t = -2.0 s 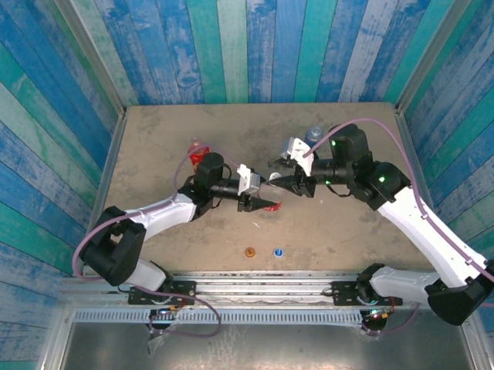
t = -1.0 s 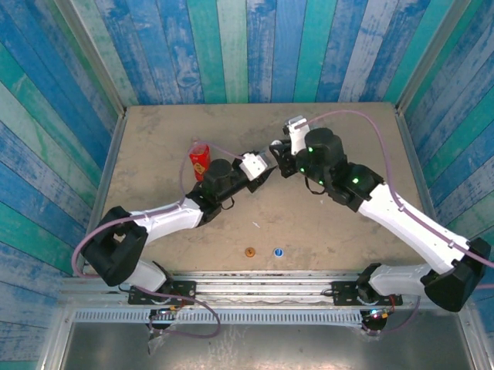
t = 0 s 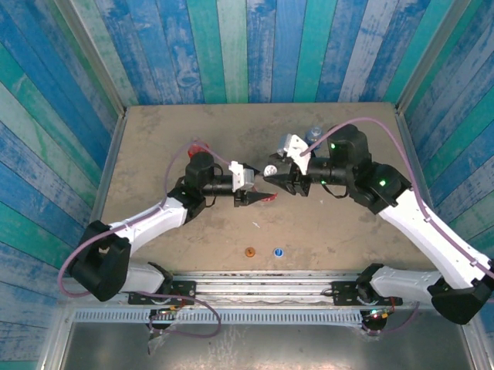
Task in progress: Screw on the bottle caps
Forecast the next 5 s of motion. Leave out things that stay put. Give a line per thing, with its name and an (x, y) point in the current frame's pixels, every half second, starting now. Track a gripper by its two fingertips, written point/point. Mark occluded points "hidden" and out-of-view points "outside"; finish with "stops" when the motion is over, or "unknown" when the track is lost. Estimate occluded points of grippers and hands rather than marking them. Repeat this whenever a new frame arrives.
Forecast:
clear cola bottle: (267, 190) (267, 188) (256, 162) (260, 166) (267, 179) (263, 167) (258, 156) (257, 161) (258, 166) (257, 161) (257, 150)
white bottle cap: (270, 171) (271, 169) (271, 147) (264, 148) (272, 159) (271, 150) (269, 138) (262, 142) (262, 147) (264, 142) (263, 129)
robot's left gripper: (271, 178)/(272, 195) (271, 175)/(273, 192) (261, 152)/(270, 165) (261, 158)/(268, 173) (272, 170)/(273, 187) (265, 153)/(273, 168) (256, 140)/(269, 150) (252, 148)/(260, 161) (263, 160)/(266, 176) (258, 150)/(264, 165) (232, 155)/(251, 175)
robot's right gripper: (265, 178)/(271, 159) (265, 172)/(268, 163) (265, 143)/(273, 141) (270, 157)/(282, 138) (263, 166)/(268, 155) (263, 149)/(269, 142) (267, 130)/(275, 129) (262, 149)/(275, 134) (257, 155)/(262, 146) (254, 144)/(261, 137) (260, 135)/(267, 130)

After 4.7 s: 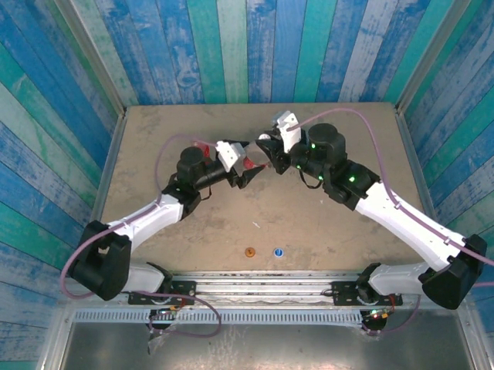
clear cola bottle: (255, 157) (258, 145) (260, 135) stops
white bottle cap: (265, 140) (262, 123) (260, 109) stops
red tea bottle: (201, 160) (201, 160) (201, 160) (201, 160) (201, 160) (201, 160) (201, 160) (203, 163) (212, 168) (223, 176) (228, 184)
robot's left gripper: (249, 144)/(263, 167) (221, 161)/(242, 179) (205, 167)/(229, 180) (199, 160)/(225, 169) (181, 156)/(208, 160) (183, 148)/(208, 154) (189, 144)/(210, 152) (196, 146)/(209, 151) (212, 154)/(224, 161) (220, 160)/(231, 168) (223, 167)/(234, 176)
robot's right gripper: (258, 141)/(264, 135) (259, 125)/(266, 121) (256, 107)/(262, 105) (252, 110)/(265, 104) (257, 113)/(276, 102) (261, 130)/(280, 117) (259, 131)/(278, 118) (260, 139)/(278, 126) (250, 231)/(258, 210) (252, 264)/(256, 247) (248, 256)/(250, 248)

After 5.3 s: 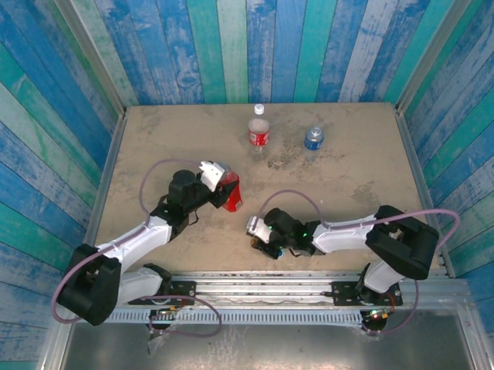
red tea bottle: (231, 190) (246, 197) (252, 201) (252, 201) (252, 201) (252, 200) (258, 204) stops
orange bottle cap: (255, 242) hidden hidden hidden (288, 216) (288, 216) (288, 216) (288, 216) hidden hidden hidden
robot's left gripper: (227, 173)/(238, 182) (248, 183)/(257, 195) (244, 179)/(261, 199) (243, 179)/(260, 198) (246, 185)/(263, 207) (248, 183)/(262, 199) (255, 187)/(264, 200) (263, 192)/(270, 206) stops
robot's right gripper: (254, 245)/(257, 238) (285, 218)/(291, 213) (281, 212)/(295, 204) (285, 208)/(300, 200) (285, 208)/(300, 200) (285, 209)/(300, 201) (288, 204)/(307, 195) (289, 210)/(301, 204) (286, 215)/(296, 210) (287, 214)/(294, 211) (284, 195)/(291, 190)

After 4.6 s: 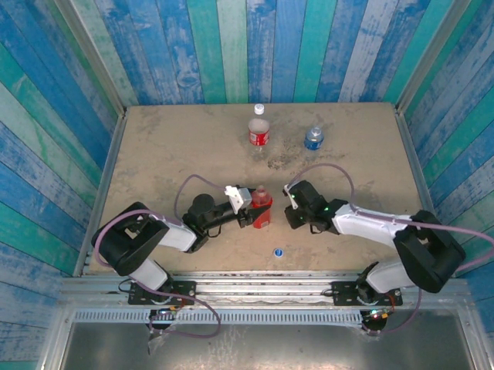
robot's right gripper: (288, 213)/(295, 209) (281, 191)/(288, 186) (263, 191)/(269, 185) (258, 193)/(264, 186) (257, 194)/(263, 187) (257, 195)/(262, 188) (258, 199)/(266, 190) (263, 192)/(272, 182) (260, 186)/(263, 183) (264, 198)/(266, 197) (268, 200)/(276, 191)

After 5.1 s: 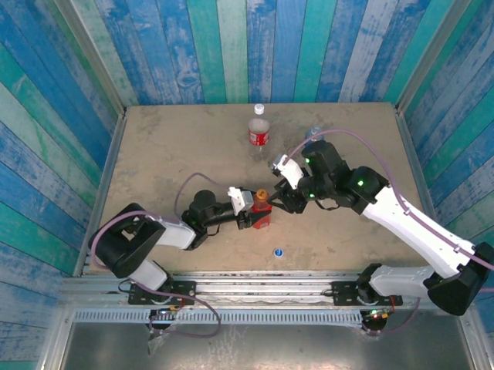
red tea bottle: (261, 209) (261, 214) (261, 215) (260, 212) (259, 208) (255, 206) (254, 209) (253, 211) (252, 211) stops
orange bottle cap: (262, 194) (263, 198) (263, 198) (261, 193) (261, 189) (261, 194) hidden hidden hidden hidden (258, 203)
robot's right gripper: (268, 201)/(275, 189) (264, 209)/(263, 193) (263, 205)/(262, 196) (261, 202)/(261, 194) (256, 188)/(262, 183) (257, 188)/(269, 173) (273, 214)/(270, 197) (266, 214)/(262, 202) (263, 209)/(263, 201) (258, 203)/(265, 198) (270, 215)/(275, 196)

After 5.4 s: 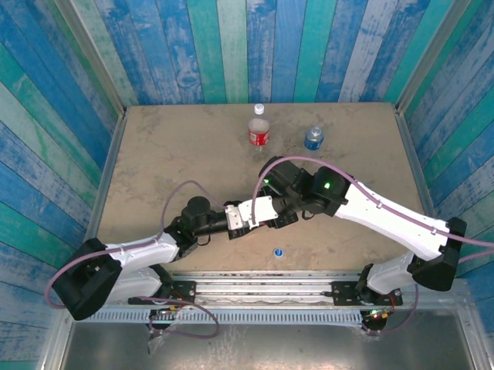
red tea bottle: (250, 217) (250, 217) (250, 217) (250, 217) (250, 217) (249, 215) (249, 215) (250, 217) (250, 215) (252, 205) (255, 192)
orange bottle cap: hidden hidden hidden hidden hidden hidden (262, 208) hidden hidden hidden (270, 186)
robot's left gripper: (260, 208)/(264, 225) (261, 210)/(264, 227) (257, 199)/(262, 215) (260, 207)/(264, 223) (261, 209)/(264, 225) (258, 206)/(262, 221) (260, 207)/(263, 223) (260, 209)/(263, 226) (261, 210)/(263, 226) (258, 191)/(263, 206) (264, 186)/(269, 201)
robot's right gripper: (263, 220)/(257, 204) (262, 220)/(259, 211) (258, 204)/(265, 200) (271, 221)/(271, 204) (266, 218)/(263, 209) (260, 211)/(265, 205) (267, 223)/(272, 207) (264, 217)/(260, 205) (265, 217)/(263, 211) (262, 197)/(266, 190) (271, 184)/(280, 175)

